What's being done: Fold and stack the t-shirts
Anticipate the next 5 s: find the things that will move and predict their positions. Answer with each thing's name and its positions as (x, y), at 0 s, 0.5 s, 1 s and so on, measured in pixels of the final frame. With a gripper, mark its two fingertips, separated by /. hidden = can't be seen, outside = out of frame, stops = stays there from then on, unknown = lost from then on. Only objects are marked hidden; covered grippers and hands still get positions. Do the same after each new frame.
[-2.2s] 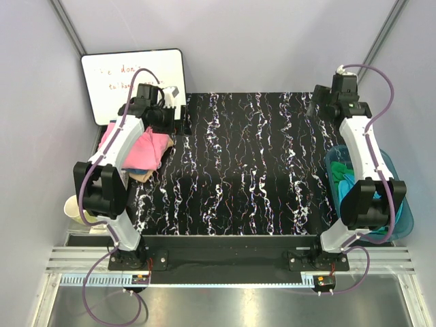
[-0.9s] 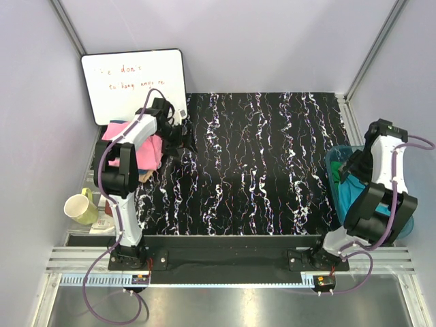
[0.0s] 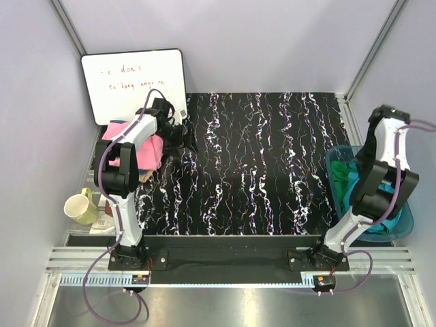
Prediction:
teal t-shirt: (372, 199) (352, 159) (293, 146) (240, 149) (242, 149) (245, 147) (240, 151) (232, 159) (227, 164) stops
robot's left gripper: (181, 156)/(198, 152) (177, 136)/(196, 132) (171, 122)/(191, 119) (193, 122)/(212, 119) (223, 146)/(239, 148) (226, 142)/(226, 142) (206, 159)/(206, 159) (198, 171)/(198, 171) stops
robot's right gripper: (362, 178)/(362, 178) (366, 124)/(366, 124) (252, 129)/(253, 130) (231, 131)/(250, 133) (253, 123)/(273, 128) (257, 140)/(276, 143) (254, 148)/(272, 151) (250, 143)/(262, 147) (242, 149)/(246, 151) (247, 151)/(253, 153) (254, 148)/(260, 151)

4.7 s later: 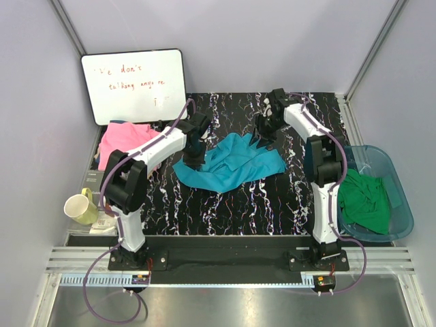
teal t-shirt: (228, 165) (228, 165) (228, 165) (228, 165) (231, 156) (227, 153) (227, 158) (229, 163) stops
robot's left gripper: (198, 170)/(198, 170) (199, 170)/(199, 170) (199, 170)/(199, 170) (199, 170)/(199, 170) (196, 158)/(197, 158) (181, 152)/(181, 152) (160, 174)/(184, 174) (187, 151)/(209, 152) (207, 141)/(227, 141) (207, 146)/(224, 146) (212, 150)/(212, 150)
robot's right gripper: (250, 145)/(257, 147) (254, 150)/(261, 153) (254, 157)/(258, 158) (253, 152)/(253, 152) (260, 116)/(260, 116) (276, 91)/(276, 91) (281, 94)/(281, 94) (284, 165)/(284, 165) (283, 171)/(283, 171) (282, 170)/(282, 170) (280, 167)/(280, 167)

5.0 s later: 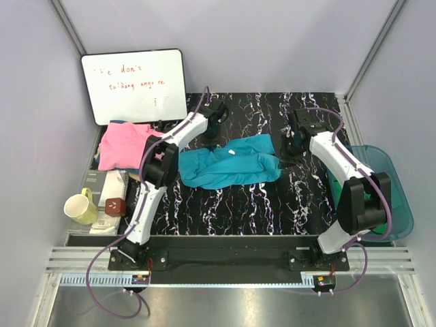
teal t-shirt: (229, 163) (214, 154) (199, 156) (190, 162) (188, 163) (188, 163) (188, 164) (190, 167) (191, 168) (191, 169) (193, 165)
robot's left gripper: (211, 150)/(212, 150) (178, 134)/(178, 134) (141, 155)/(141, 155) (136, 161)/(136, 161) (138, 163)/(138, 163) (139, 164)/(139, 164) (131, 162)/(154, 150) (172, 130)/(194, 125) (184, 127)/(204, 122) (189, 132)/(197, 130) (181, 113)/(181, 113)
robot's right gripper: (280, 167)/(280, 167) (266, 130)/(266, 130) (239, 90)/(252, 94) (240, 130)/(254, 134) (238, 141)/(248, 144) (230, 139)/(232, 140) (234, 136)/(234, 136) (242, 148)/(242, 148) (247, 165)/(247, 165) (247, 164)/(247, 164) (251, 153)/(251, 153)

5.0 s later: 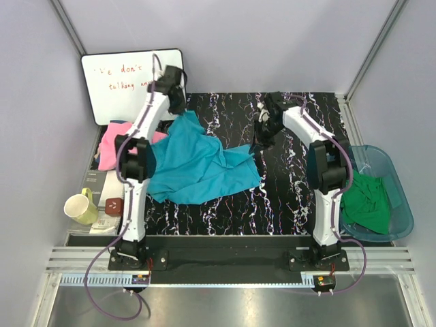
teal t-shirt: (193, 165) (199, 169) (200, 170) (200, 170) (200, 170) (202, 162) (207, 147) (218, 135) (225, 153) (227, 186) (227, 181)
robot's left gripper: (181, 113)/(181, 113) (177, 136)/(177, 136) (174, 161)/(193, 159) (194, 161)/(213, 166) (191, 155)/(206, 160) (190, 156)/(190, 156) (150, 105)/(150, 105) (117, 99)/(117, 99) (93, 84)/(93, 84) (179, 112)/(179, 112) (184, 124)/(184, 124)
robot's right gripper: (251, 153)/(251, 153) (266, 141)/(266, 141) (267, 152)/(267, 152) (265, 154)/(265, 154) (264, 157)/(264, 157) (265, 160)/(265, 160) (277, 111)/(277, 111) (317, 101)/(317, 101) (354, 99)/(354, 99) (296, 120)/(296, 120) (286, 126)/(286, 126)

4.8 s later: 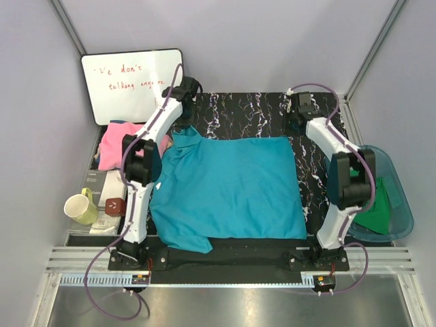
teal t-shirt: (225, 189) (228, 173) (228, 180) (228, 186) stops
robot's left gripper: (184, 128)/(184, 128) (179, 112)/(179, 112) (173, 137)/(173, 137) (167, 162)/(168, 162) (156, 177)/(177, 182) (158, 157)/(181, 161) (167, 150)/(190, 154) stops
robot's right gripper: (286, 134)/(286, 134) (289, 118)/(289, 118) (287, 140)/(287, 140) (289, 158)/(289, 158) (291, 168)/(291, 168) (288, 155)/(299, 157) (273, 144)/(273, 144) (268, 145)/(268, 145) (281, 137)/(281, 137) (279, 138)/(279, 138) (260, 157)/(260, 157)

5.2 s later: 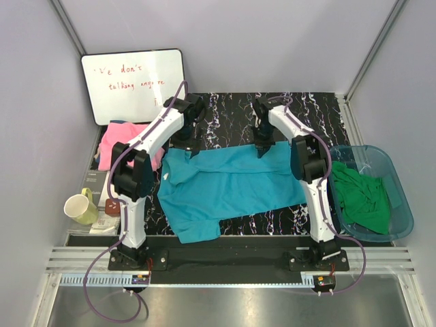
teal t-shirt: (228, 189) (235, 176) (241, 172) (243, 172) (244, 171) (245, 171) (245, 171) (245, 167) (245, 163) (230, 157) (228, 157)
robot's left gripper: (168, 152)/(190, 157) (170, 153)/(193, 157) (190, 168)/(209, 169) (202, 171)/(203, 171) (196, 153)/(196, 153) (183, 154)/(192, 157) (182, 164)/(204, 169) (205, 167)/(205, 167) (204, 155)/(204, 155) (184, 147)/(192, 147) (170, 166)/(193, 169)
robot's right gripper: (260, 157)/(260, 157) (269, 142)/(269, 142) (278, 141)/(278, 141) (279, 141)/(279, 141) (280, 141)/(280, 141) (279, 141)/(279, 141) (272, 142)/(279, 143) (270, 121)/(286, 124) (270, 132)/(290, 135) (270, 140)/(290, 145) (276, 176)/(295, 184)

